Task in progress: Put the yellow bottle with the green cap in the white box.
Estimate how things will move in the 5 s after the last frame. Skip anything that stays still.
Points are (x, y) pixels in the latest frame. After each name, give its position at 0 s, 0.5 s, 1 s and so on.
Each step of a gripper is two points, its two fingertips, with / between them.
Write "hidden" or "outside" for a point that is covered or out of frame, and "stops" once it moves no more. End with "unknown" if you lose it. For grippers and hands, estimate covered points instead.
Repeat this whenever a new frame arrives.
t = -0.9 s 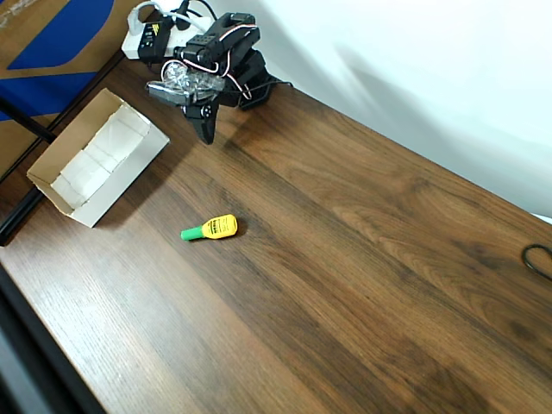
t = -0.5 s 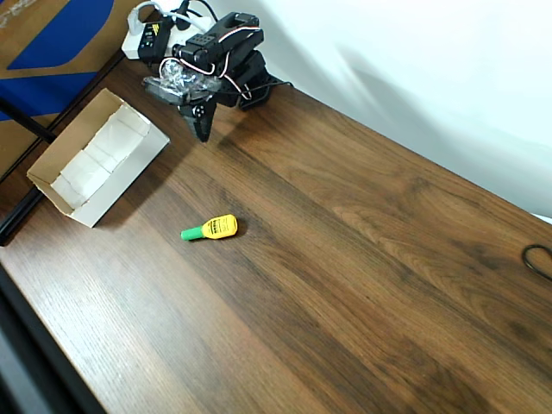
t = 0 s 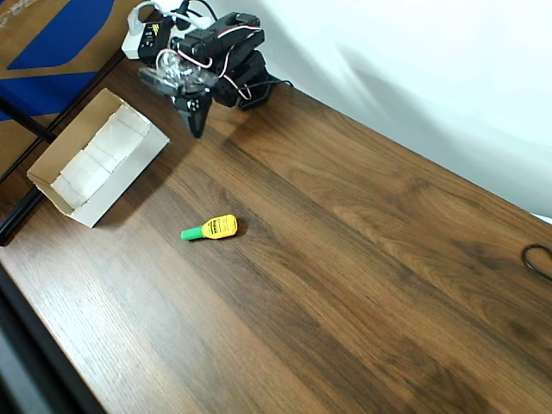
yellow bottle with green cap: (211, 229) (211, 229) (211, 229) (211, 229) (211, 229) (211, 229) (212, 226) (212, 213) (205, 204) (198, 194) (176, 183)
gripper: (164, 147)/(164, 147) (153, 144)/(153, 144) (144, 166)/(144, 166) (148, 210)/(148, 209) (172, 238)/(176, 235) (195, 245)/(205, 231) (200, 253)/(208, 235) (197, 252)/(204, 238) (204, 248)/(206, 241) (193, 243)/(196, 238) (138, 218)/(143, 215)

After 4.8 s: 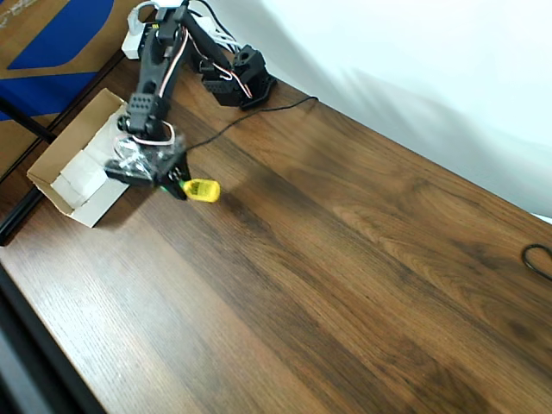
yellow bottle with green cap: (193, 189) (151, 174) (109, 159) (87, 159) (85, 149) (99, 155) stops
gripper: (161, 232)/(165, 227) (99, 197)/(106, 195) (45, 160)/(54, 161) (31, 164)/(40, 165) (24, 145)/(33, 147) (26, 146)/(52, 152) (65, 144)/(65, 144) (108, 137)/(108, 137) (153, 141)/(153, 142) (170, 154)/(170, 154) (177, 155)/(177, 155)

